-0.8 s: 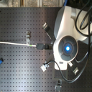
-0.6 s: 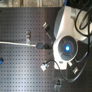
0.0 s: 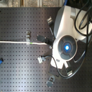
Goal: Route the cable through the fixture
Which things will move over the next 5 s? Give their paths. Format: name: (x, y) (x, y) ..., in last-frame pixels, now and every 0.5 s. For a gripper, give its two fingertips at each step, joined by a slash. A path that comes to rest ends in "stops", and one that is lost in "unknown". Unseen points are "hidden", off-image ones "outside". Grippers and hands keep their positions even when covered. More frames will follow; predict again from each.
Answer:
white cable with colored marks: (47, 44) (47, 41) (47, 39) (47, 37) (47, 37) (47, 37) (47, 37) (47, 38) (47, 39) (46, 39) (46, 39)
robot's right gripper: (57, 47)/(58, 46) (57, 46)/(57, 45) (55, 42)/(55, 41) (53, 40)/(53, 39) (50, 39)/(51, 38) (50, 39)/(50, 38) (50, 39)/(51, 38) (51, 39)/(51, 38) (51, 39)/(51, 38) (48, 39)/(48, 38) (47, 42)/(47, 41)

